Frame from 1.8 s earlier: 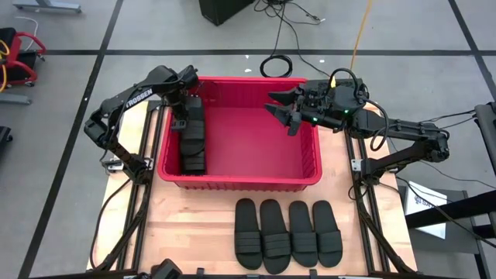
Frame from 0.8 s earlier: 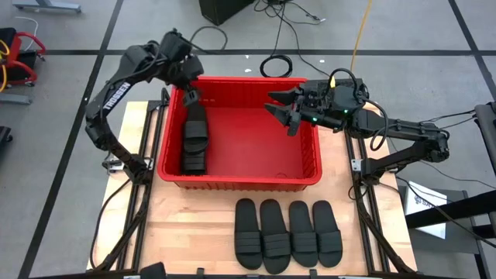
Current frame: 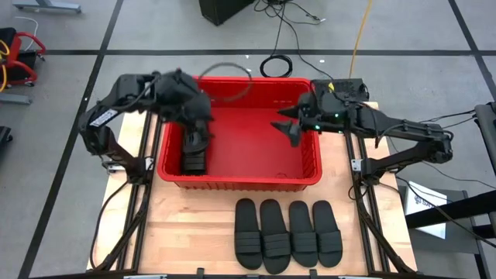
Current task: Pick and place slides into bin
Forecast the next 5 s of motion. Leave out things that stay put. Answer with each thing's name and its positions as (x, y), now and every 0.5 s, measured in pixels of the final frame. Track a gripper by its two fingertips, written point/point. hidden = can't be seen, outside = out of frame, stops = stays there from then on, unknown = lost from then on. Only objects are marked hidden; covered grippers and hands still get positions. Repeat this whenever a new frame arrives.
red plastic bin: (240, 132) (241, 132) (251, 132) (257, 133) stops
black slide sandal: (195, 129) (196, 129) (203, 130) (208, 131) stops
black slide sandal: (194, 153) hidden hidden hidden hidden (208, 155) stops
robot's left gripper: (214, 120)/(215, 135) (221, 154)/(220, 170) (222, 165)/(221, 180) (225, 165)/(223, 181) (225, 167)/(224, 183) (230, 197)/(228, 212) (236, 215)/(234, 229) (244, 224)/(242, 237) (247, 229)/(247, 241) (249, 242)/(249, 252) (250, 245)/(250, 246)
robot's right gripper: (271, 121)/(277, 112) (296, 145)/(303, 135) (313, 153)/(319, 142) (287, 146)/(293, 136) (272, 112)/(277, 104) (273, 105)/(277, 97) (273, 105)/(277, 97) (272, 109)/(276, 101) (272, 115)/(274, 106) stops

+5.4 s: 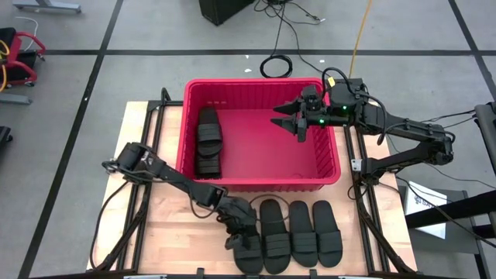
black slide sandal: (246, 237) (236, 222) (227, 208) (218, 188) (210, 150) (209, 130) (220, 131) (232, 138) (237, 146) (237, 149) (238, 151)
robot's left gripper: (249, 248)/(249, 248) (240, 242)/(240, 243) (228, 228)/(228, 229) (215, 194)/(215, 194) (208, 159)/(208, 159) (209, 140)/(209, 141) (220, 141)/(220, 141) (232, 147)/(232, 147) (238, 161)/(237, 161) (239, 157)/(239, 157) (238, 163)/(238, 163)
robot's right gripper: (272, 117)/(274, 108) (272, 117)/(274, 108) (272, 116)/(274, 107) (272, 108)/(276, 101) (271, 106)/(275, 100) (260, 108)/(264, 103) (261, 105)/(264, 99) (268, 98)/(267, 91) (269, 98)/(268, 91) (267, 102)/(267, 95) (267, 102)/(267, 95)

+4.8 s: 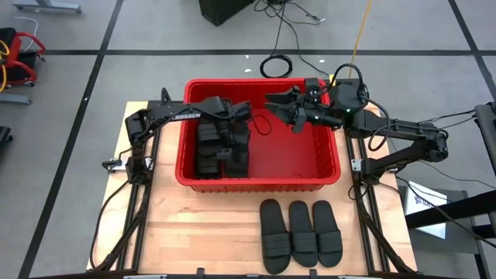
robot's left gripper: (237, 160)/(237, 161) (237, 165)/(236, 166) (233, 168)/(233, 168) (233, 166)/(232, 170) (236, 159)/(235, 165) (240, 148)/(240, 155) (247, 161)/(245, 168) (237, 164)/(237, 172) (244, 166)/(243, 173) (253, 152)/(252, 161) (249, 152)/(249, 161)

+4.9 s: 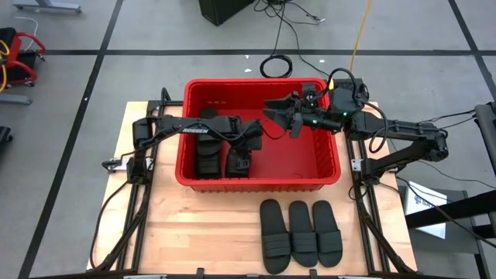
black slide sandal: (209, 132) (209, 132) (209, 132) (209, 132) (209, 132) (209, 132) (209, 132) (209, 133) (208, 139) (207, 142) (210, 134)
black slide sandal: (208, 155) (208, 155) (208, 155) (208, 155) (208, 155) (208, 155) (208, 155) (208, 157) (207, 164) (207, 168) (210, 158)
black slide sandal: (238, 153) (236, 154) (234, 154) (234, 154) (234, 154) (234, 154) (234, 154) (234, 156) (235, 162) (235, 164) (237, 156)
robot's left gripper: (249, 152)/(250, 161) (246, 150)/(248, 158) (245, 149)/(247, 157) (251, 143)/(253, 151) (243, 132)/(246, 141) (238, 144)/(240, 154) (242, 186)/(240, 196) (246, 202)/(244, 211) (257, 216)/(254, 224) (244, 214)/(242, 223) (247, 191)/(247, 201)
robot's right gripper: (265, 108)/(265, 101) (264, 109)/(265, 102) (264, 110)/(265, 103) (264, 110)/(265, 103) (266, 104)/(267, 97) (268, 97)/(269, 90) (270, 94)/(270, 87) (270, 94)/(270, 87) (270, 96)/(269, 89) (269, 99)/(268, 92) (268, 100)/(268, 94)

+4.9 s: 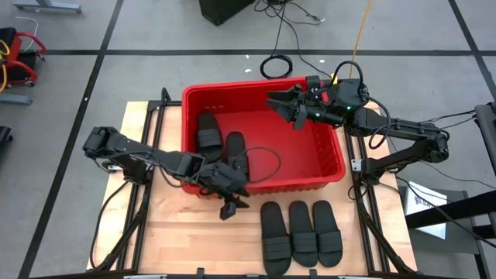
robot's left gripper: (249, 195)/(249, 205) (238, 187)/(238, 193) (237, 192)/(235, 201) (240, 211)/(235, 222) (253, 230)/(249, 240) (274, 235)/(271, 245) (278, 233)/(276, 242) (277, 236)/(276, 245) (275, 241)/(274, 250) (275, 246)/(274, 249) (277, 245)/(277, 245)
robot's right gripper: (269, 99)/(268, 92) (268, 101)/(268, 94) (267, 102)/(267, 96) (272, 98)/(271, 91) (275, 98)/(274, 91) (278, 106)/(275, 98) (281, 112)/(277, 103) (289, 114)/(284, 105) stops

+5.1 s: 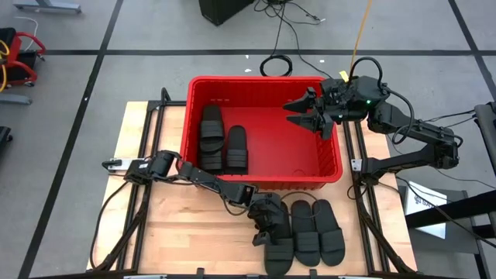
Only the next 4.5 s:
black slide sandal: (278, 239) (280, 235) (279, 232) (267, 223) (250, 209) (238, 175) (228, 144) (223, 121) (228, 118) (234, 118)
robot's left gripper: (277, 244)/(277, 244) (279, 238)/(278, 238) (276, 235)/(276, 235) (263, 230)/(263, 230) (243, 217)/(243, 217) (232, 184)/(232, 184) (224, 151)/(224, 151) (217, 120)/(217, 121) (224, 126)/(224, 126) (230, 123)/(230, 123)
robot's right gripper: (288, 115)/(284, 106) (288, 115)/(284, 106) (288, 114)/(284, 105) (287, 108)/(285, 99) (287, 102)/(286, 94) (287, 98)/(287, 91) (285, 93)/(285, 87) (277, 94)/(277, 88) (275, 100)/(275, 93) (275, 99)/(275, 93)

